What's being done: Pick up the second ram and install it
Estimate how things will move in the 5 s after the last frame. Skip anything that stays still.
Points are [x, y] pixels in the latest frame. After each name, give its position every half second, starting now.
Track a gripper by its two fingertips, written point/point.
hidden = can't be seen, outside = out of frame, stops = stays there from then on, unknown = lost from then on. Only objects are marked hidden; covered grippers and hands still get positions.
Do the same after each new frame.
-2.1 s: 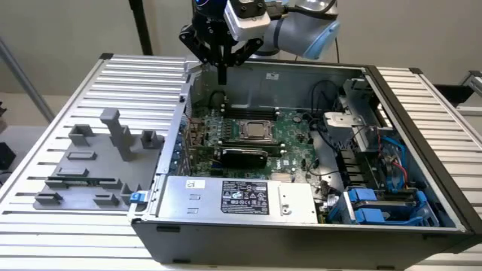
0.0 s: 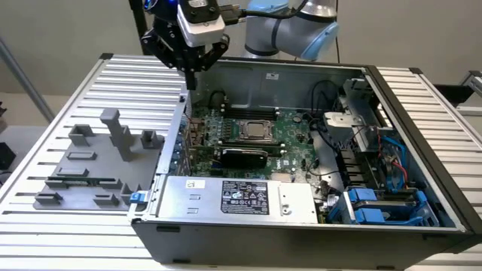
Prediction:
gripper: [192, 89]/[192, 89] [178, 92]/[178, 92] [164, 94]/[164, 94] [150, 96]/[150, 96] [137, 100]/[137, 100] [124, 103]/[124, 103] [111, 106]/[111, 106] [98, 110]/[98, 110] [86, 113]/[86, 113] [73, 117]/[73, 117] [63, 121]/[63, 121]

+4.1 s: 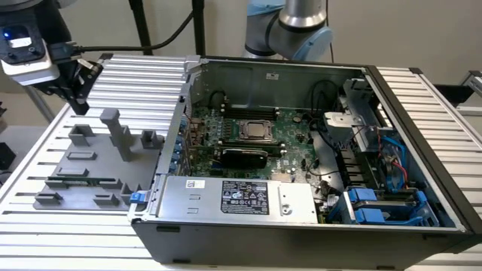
gripper: [83, 114]/[83, 114] [71, 117]/[71, 117] [62, 122]/[62, 122] [57, 130]/[57, 130] [57, 132]/[57, 132] [57, 132]/[57, 132] [57, 132]/[57, 132] [57, 133]/[57, 133] [58, 134]/[58, 134] stops

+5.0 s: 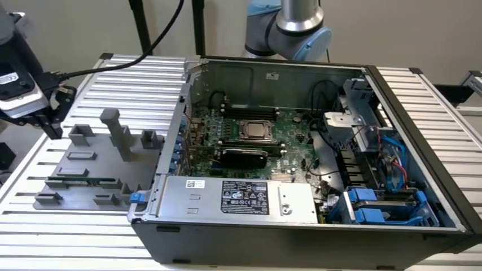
gripper: [60, 138]/[60, 138] [60, 139]/[60, 139] [61, 141]/[61, 141] [61, 142]/[61, 142] [62, 144]/[62, 144] [63, 146]/[63, 146] [63, 147]/[63, 147] [64, 149]/[64, 149] [64, 150]/[64, 150] stops

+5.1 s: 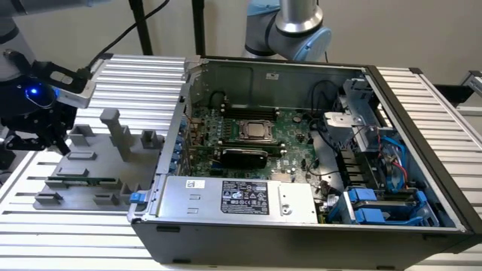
gripper: [66, 154]/[66, 154] [66, 155]/[66, 155] [67, 157]/[67, 157] [69, 159]/[69, 159] [70, 161]/[70, 161] [74, 163]/[74, 163] [78, 164]/[78, 164] [80, 166]/[80, 166] [88, 148]/[68, 184] [90, 151]/[71, 186] [91, 153]/[73, 189]

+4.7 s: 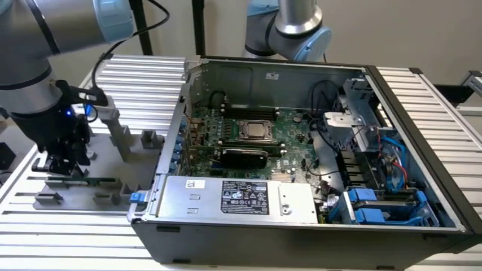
gripper: [90, 152]/[72, 187] [92, 154]/[73, 190] [93, 156]/[74, 192] [93, 158]/[75, 193] [93, 159]/[76, 195] [94, 161]/[77, 196] [94, 162]/[77, 197] [89, 180]/[88, 183] stops

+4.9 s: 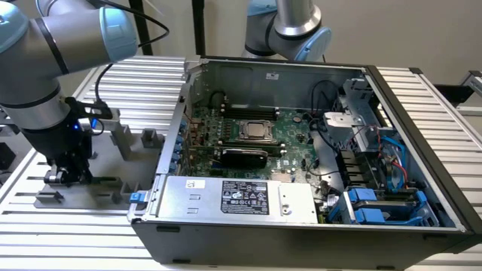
green RAM stick: [82, 180] [82, 180] [82, 180] [82, 180] [82, 180] [82, 180] [81, 179] [80, 177] [77, 172] [73, 166] [69, 159]
gripper: [88, 182]/[88, 182] [88, 182]/[88, 182] [88, 182]/[88, 182] [88, 182]/[88, 182] [88, 182]/[88, 182] [88, 182]/[88, 182] [87, 181]/[87, 181] [86, 178]/[86, 178] [82, 174]/[82, 174] [78, 167]/[78, 167] [73, 160]/[73, 160]

